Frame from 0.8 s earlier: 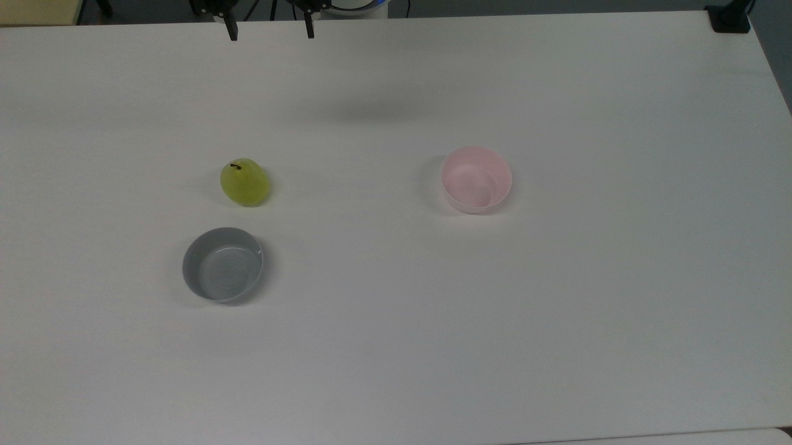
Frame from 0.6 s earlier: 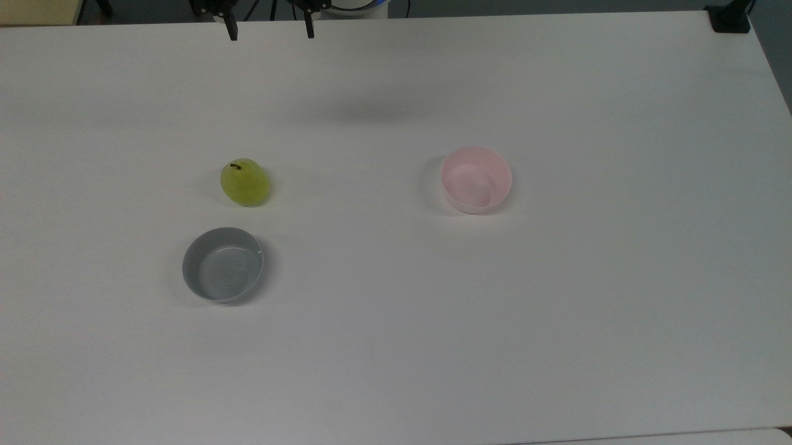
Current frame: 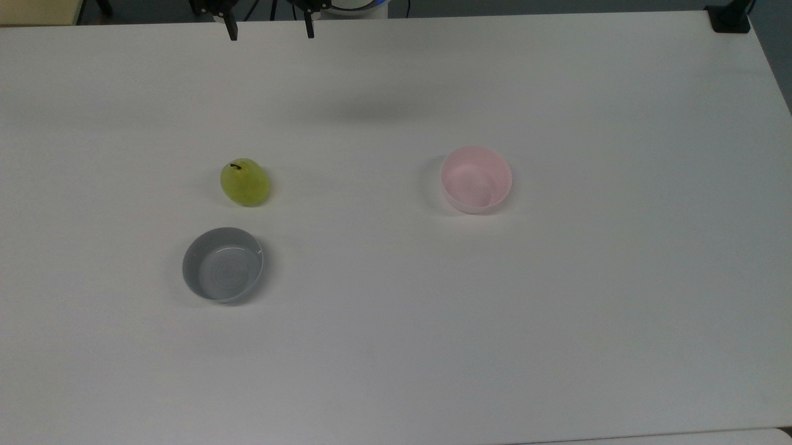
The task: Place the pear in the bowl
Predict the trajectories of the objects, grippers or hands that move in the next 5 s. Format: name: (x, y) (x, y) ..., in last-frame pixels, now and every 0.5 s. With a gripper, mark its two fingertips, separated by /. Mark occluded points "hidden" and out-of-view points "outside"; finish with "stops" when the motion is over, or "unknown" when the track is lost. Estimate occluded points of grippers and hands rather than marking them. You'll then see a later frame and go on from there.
green pear: (245, 182) (245, 182) (245, 182) (245, 182) (245, 182) (245, 182) (244, 178) (236, 139) (238, 74) (306, 65) (405, 96)
gripper: (240, 39)/(309, 38) (237, 44)/(307, 38) (195, 71)/(261, 60) (185, 148)/(245, 139) (205, 183)/(261, 176) (220, 186)/(265, 181) (222, 185)/(260, 180) (213, 146)/(256, 141) (210, 72)/(258, 68) (273, 63)/(321, 58) (385, 93)/(430, 88)

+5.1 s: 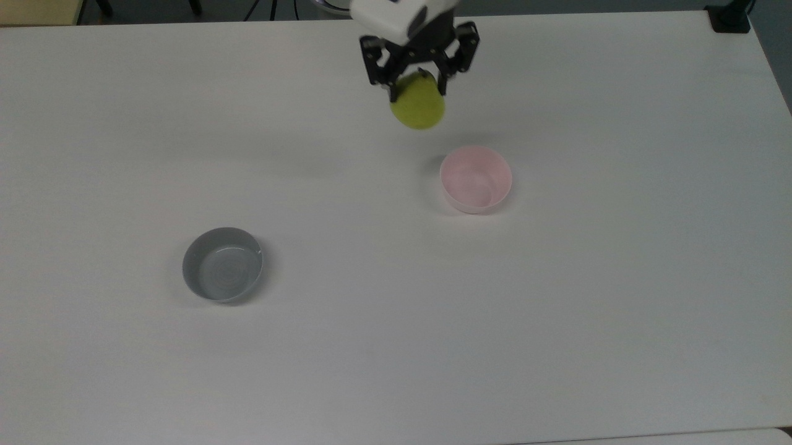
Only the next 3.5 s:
green pear: (417, 100) (454, 155) (474, 170) stops
gripper: (395, 101)/(439, 96) (438, 160)/(478, 152) (464, 178)/(501, 171) (464, 182)/(500, 175) (454, 183)/(506, 172) (410, 140)/(469, 134) (301, 69)/(369, 74) (213, 29)/(284, 32)

